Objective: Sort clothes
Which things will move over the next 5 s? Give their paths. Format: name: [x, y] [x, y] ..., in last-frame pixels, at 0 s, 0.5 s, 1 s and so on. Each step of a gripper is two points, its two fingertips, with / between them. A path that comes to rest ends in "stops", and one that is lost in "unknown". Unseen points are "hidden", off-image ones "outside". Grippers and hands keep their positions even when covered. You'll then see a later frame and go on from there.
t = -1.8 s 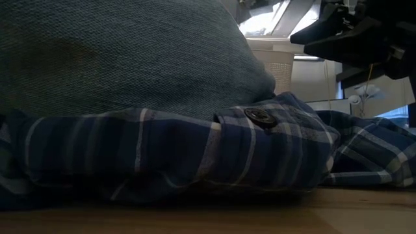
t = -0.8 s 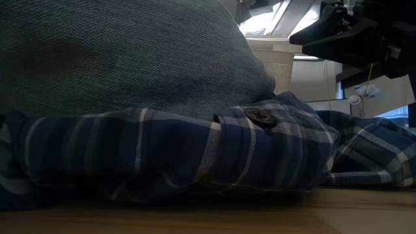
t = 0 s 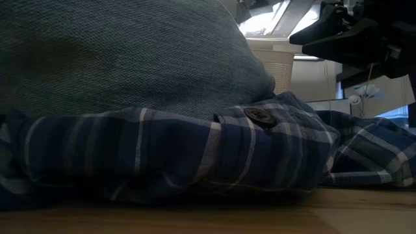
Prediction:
robot's left gripper: [72, 139]/[72, 139] [99, 91]/[99, 91] [145, 10]/[145, 10] outside [171, 8]/[171, 8] [164, 39]/[169, 38] [131, 43]/[134, 41] [127, 17]/[128, 11] [100, 57]/[96, 53] [104, 79]/[94, 79] [112, 97]/[104, 99]

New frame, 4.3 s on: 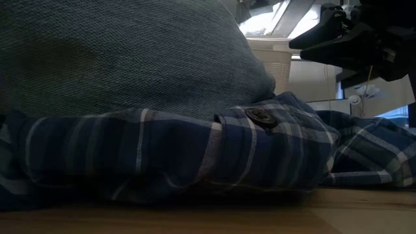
robot's left gripper: [102, 71]/[95, 68] [104, 93]/[93, 95] [120, 96]/[113, 98] [117, 97]/[115, 97] [155, 22]/[155, 22] outside outside [168, 10]/[174, 7] outside [134, 33]/[130, 26] [115, 72]/[107, 59]

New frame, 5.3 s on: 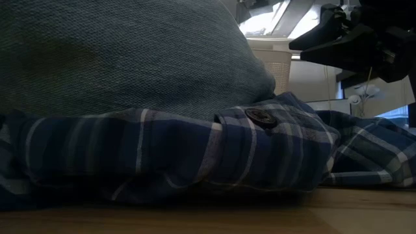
robot's left gripper: [122, 74]/[114, 58] [135, 97]/[130, 85] [153, 92]/[149, 85] [173, 32]/[172, 31] outside outside outside [181, 2]/[181, 2] [178, 25]/[183, 23] [155, 23]/[158, 16] [137, 10]/outside

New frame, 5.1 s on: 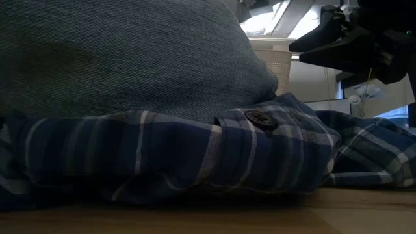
blue denim jeans: [129, 58] [129, 58] [129, 58] [128, 58] [129, 58] [133, 62] [136, 70] [135, 69] stops
blue plaid shirt: [210, 156] [210, 156] [210, 156] [209, 155] [209, 155] [211, 159] [217, 166] stops
robot's left gripper: [133, 15]/[131, 6] [113, 82]/[108, 80] [118, 110]/[111, 109] [123, 138]/[118, 142] [128, 148]/[127, 148] [159, 90]/[159, 90] [176, 7]/[176, 6] [174, 10]/[174, 7] [191, 12]/[191, 10] stops
robot's right gripper: [299, 61]/[289, 49] [298, 60]/[288, 48] [297, 60]/[288, 48] [297, 60]/[288, 48] [297, 60]/[288, 48] [298, 61]/[288, 49] [298, 61]/[288, 49] [298, 61]/[288, 49] [283, 41]/[278, 33] [215, 43]/[215, 40] [200, 50]/[203, 46]

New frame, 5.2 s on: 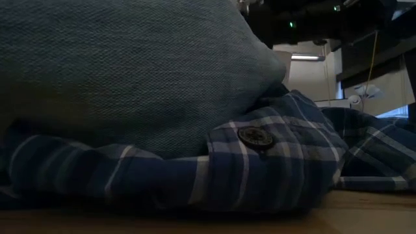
blue denim jeans: [132, 70] [130, 74] [140, 88] [152, 100] [152, 93] [153, 85] stops
blue plaid shirt: [216, 164] [215, 166] [236, 182] [264, 195] [260, 191] [255, 187] stops
robot's left gripper: [193, 9]/[193, 7] [193, 8]/[193, 6] [190, 15]/[190, 14] [190, 17]/[190, 16] outside outside [185, 35]/[187, 35] [178, 45]/[181, 44] [162, 40]/[170, 37] [160, 33]/[166, 25] [149, 30]/[153, 24]
robot's right gripper: [196, 40]/[199, 37] [168, 45]/[170, 42] [185, 36]/[185, 35] [247, 19]/[246, 17] [275, 102]/[268, 93] [277, 106]/[266, 91] [276, 105]/[266, 90] [277, 105]/[266, 90] [277, 105]/[265, 90] [275, 105]/[264, 90] [277, 107]/[265, 92]

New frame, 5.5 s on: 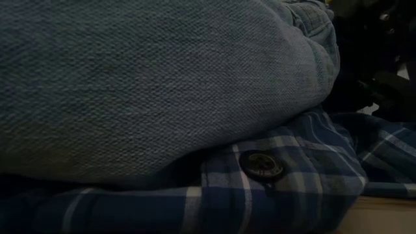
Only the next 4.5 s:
blue denim jeans: [153, 84] [155, 94] [184, 110] [202, 117] [202, 117] [162, 95] [162, 95] [161, 94] [155, 86] [159, 98]
blue plaid shirt: [254, 187] [281, 192] hidden hidden hidden [292, 194] [292, 194] [292, 193] [270, 192] [309, 182]
robot's left gripper: [111, 22]/[113, 11] [102, 106]/[97, 98] [136, 156]/[129, 154] [156, 172]/[146, 173] [155, 169]/[146, 169] [90, 118]/[88, 121] [123, 71]/[124, 63] [134, 92]/[133, 86] [138, 111]/[140, 108] [126, 131]/[128, 134]
robot's right gripper: [281, 112]/[268, 97] [275, 109]/[264, 94] [297, 45]/[281, 36] [236, 82]/[226, 67] [295, 125]/[275, 111] [336, 80]/[312, 75] [393, 110]/[349, 103] [337, 146]/[295, 130] [294, 169]/[277, 155] [320, 100]/[318, 98]

